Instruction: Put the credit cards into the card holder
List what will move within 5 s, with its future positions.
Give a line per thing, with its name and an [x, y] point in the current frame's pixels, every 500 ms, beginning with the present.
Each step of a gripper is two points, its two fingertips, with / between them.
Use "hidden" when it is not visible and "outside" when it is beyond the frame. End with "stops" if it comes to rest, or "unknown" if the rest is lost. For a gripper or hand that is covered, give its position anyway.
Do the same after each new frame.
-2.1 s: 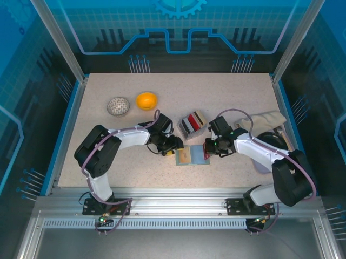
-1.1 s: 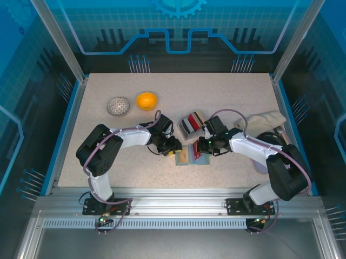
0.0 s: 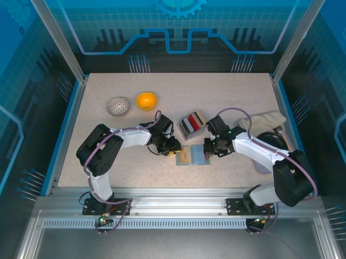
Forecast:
red credit card: [207, 152] [203, 150] [198, 147] [192, 148] [194, 150] [195, 152] [194, 152] [192, 153] [191, 153] [189, 154] [187, 154]
robot's right gripper: [208, 150]/[208, 150] [205, 150]/[205, 150] [198, 147]/[198, 147] [192, 147]/[192, 147] [198, 150]/[198, 150] [196, 152]/[196, 152] [197, 151]/[197, 151] [195, 154]/[195, 154] [192, 153]/[192, 154] [192, 153]/[196, 155] [190, 154]/[192, 154]

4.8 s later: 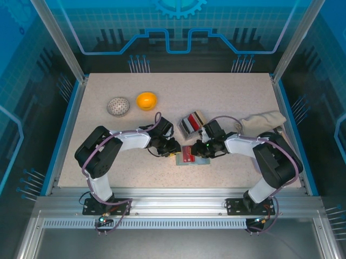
black credit card: [186, 127] [186, 127] [186, 127] [186, 127] [186, 127] [186, 127] [186, 127] [185, 127] [184, 125] [184, 120] [200, 113]
robot's left gripper: [176, 154]/[180, 153] [176, 154]/[180, 153] [176, 154]/[180, 152] [175, 151]/[179, 150] [170, 141]/[175, 137] [168, 137]/[173, 132] [166, 139]/[171, 134] [166, 139]/[171, 134] [166, 139]/[171, 134] [166, 139]/[171, 133] [172, 124]/[178, 117]
robot's right gripper: [192, 154]/[194, 154] [188, 154]/[190, 154] [186, 154]/[189, 155] [188, 136]/[195, 137] [188, 125]/[194, 123] [183, 126]/[189, 122] [185, 126]/[190, 122] [187, 124]/[190, 121] [188, 122]/[190, 120] [188, 119]/[188, 118] [202, 111]/[202, 111]

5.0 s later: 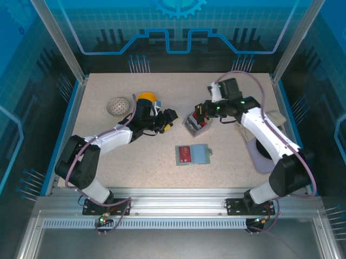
black credit card: [200, 113] [197, 111] [197, 111] [197, 110] [197, 110] [197, 110] [200, 132] [204, 146] [204, 152] [198, 151] [196, 150]
robot's left gripper: [172, 124]/[178, 117] [191, 116]/[195, 110] [194, 112]/[194, 112] [194, 111]/[194, 111] [194, 112]/[194, 112] [194, 112]/[194, 112] [180, 133]/[185, 127] [172, 152]/[180, 148] [172, 155]/[180, 152] stops
robot's right gripper: [202, 111]/[202, 111] [201, 108]/[201, 108] [201, 109]/[202, 110] [201, 111]/[202, 111] [201, 110]/[201, 111] [201, 109]/[201, 109] [202, 129]/[202, 129] [207, 146]/[207, 146] [206, 149]/[206, 149] [200, 148]/[200, 148] [194, 148]/[194, 148]

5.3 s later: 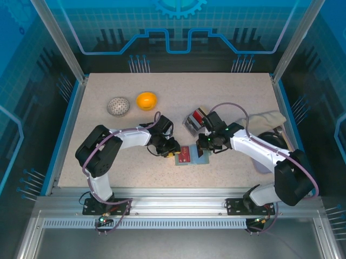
black credit card: [200, 149] [199, 150] [198, 151] [191, 150] [197, 151] [202, 152] [201, 151] [196, 151] [197, 151] [203, 151] [203, 151]
robot's right gripper: [201, 146]/[201, 146] [206, 149]/[206, 149] [198, 148]/[198, 148] [193, 147]/[193, 147] [199, 146]/[199, 146] [206, 149]/[206, 149] [201, 148]/[201, 148] [195, 148]/[195, 148] [192, 147]/[192, 147] [206, 147]/[206, 147] [205, 148]/[205, 148]

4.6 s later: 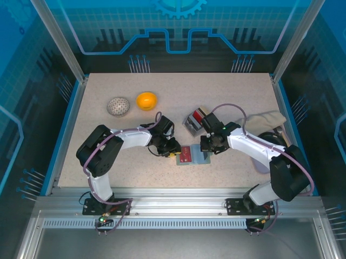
black credit card: [205, 151] [202, 151] [194, 149] [190, 149] [195, 147] [203, 150] [197, 149] [190, 149] [184, 149] [192, 150] [193, 151]
robot's right gripper: [206, 148]/[206, 148] [203, 148]/[203, 148] [195, 146]/[195, 146] [193, 146]/[193, 146] [195, 144]/[195, 144] [207, 147]/[207, 147] [197, 146]/[197, 146] [190, 146]/[190, 146] [186, 146]/[186, 146] [199, 142]/[199, 142] [196, 150]/[196, 150]

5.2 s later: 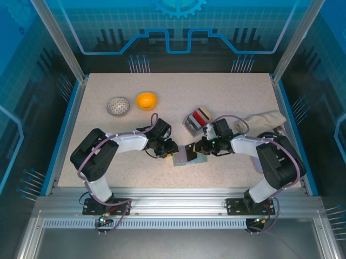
black credit card: [191, 152] [190, 151] [188, 152] [184, 153] stops
robot's left gripper: [173, 155]/[177, 153] [173, 155]/[176, 153] [172, 154]/[178, 152] [173, 154]/[177, 152] [173, 154]/[177, 152] [174, 154]/[177, 153] [174, 154]/[178, 152] [174, 153]/[179, 151] [172, 145]/[178, 142] [176, 134]/[182, 130] [176, 131]/[183, 127]
robot's right gripper: [194, 150]/[194, 150] [192, 149]/[192, 149] [191, 151]/[191, 151] [187, 151]/[187, 151] [187, 150]/[190, 152] [188, 151]/[189, 152] [186, 151]/[187, 152] [187, 150]/[190, 151] [205, 113]/[215, 115] [199, 110]/[208, 112] [196, 116]/[204, 120]

